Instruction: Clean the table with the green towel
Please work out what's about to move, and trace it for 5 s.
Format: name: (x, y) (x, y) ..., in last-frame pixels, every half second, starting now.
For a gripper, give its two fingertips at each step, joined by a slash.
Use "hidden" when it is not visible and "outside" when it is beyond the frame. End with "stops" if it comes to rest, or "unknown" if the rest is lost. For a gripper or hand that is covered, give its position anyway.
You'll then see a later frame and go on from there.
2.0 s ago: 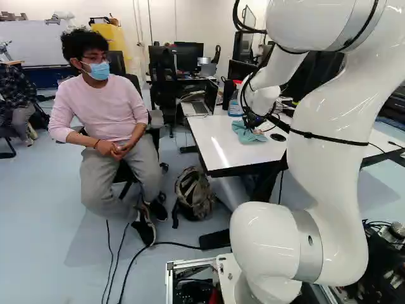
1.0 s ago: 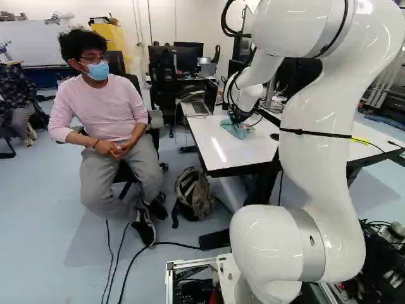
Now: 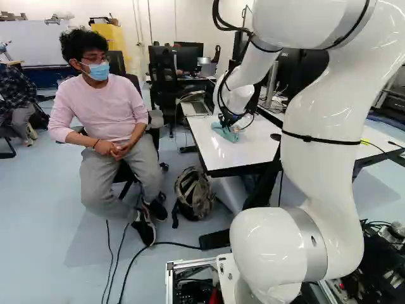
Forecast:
green towel: (225, 132) (228, 135) (235, 136) (242, 135) (248, 134) (252, 133) (252, 132) (254, 134) (255, 136) (256, 132) (257, 126)
robot gripper: (224, 130)/(227, 130) (228, 133)/(231, 133) (234, 135)/(238, 135) (242, 134)/(245, 134) (248, 132)/(252, 132) (253, 131)/(256, 131) (253, 130)/(256, 130) (254, 129)/(257, 129) (254, 128)/(258, 128) (255, 123)/(258, 123) (256, 118)/(259, 118)

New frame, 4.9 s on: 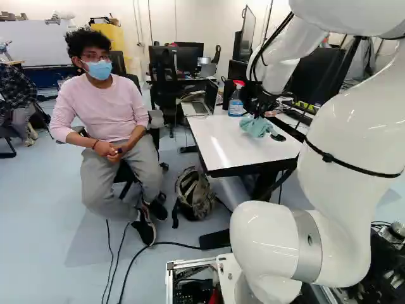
green towel: (256, 127) (259, 126) (261, 125) (267, 125) (278, 126) (285, 126) (290, 125) (290, 132) (285, 144) stops
robot gripper: (256, 118)/(259, 118) (257, 117)/(260, 117) (258, 116)/(261, 116) (265, 116)/(268, 116) (276, 117)/(279, 117) (283, 116)/(286, 116) (289, 116)/(292, 116) (288, 117)/(302, 118) (278, 110)/(312, 115) (278, 110)/(312, 115) (270, 112)/(302, 118)

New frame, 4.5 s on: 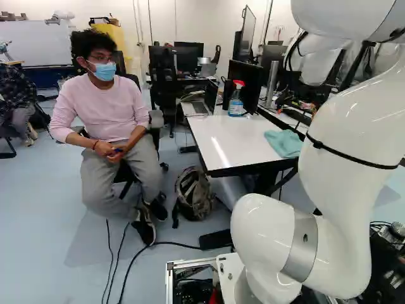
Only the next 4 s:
robot gripper: (278, 110)/(312, 115) (270, 112)/(302, 118) (261, 113)/(293, 120) (252, 115)/(283, 122) (238, 119)/(264, 127) (224, 126)/(252, 131) (216, 133)/(245, 135) (211, 138)/(240, 139) (208, 141)/(239, 142)

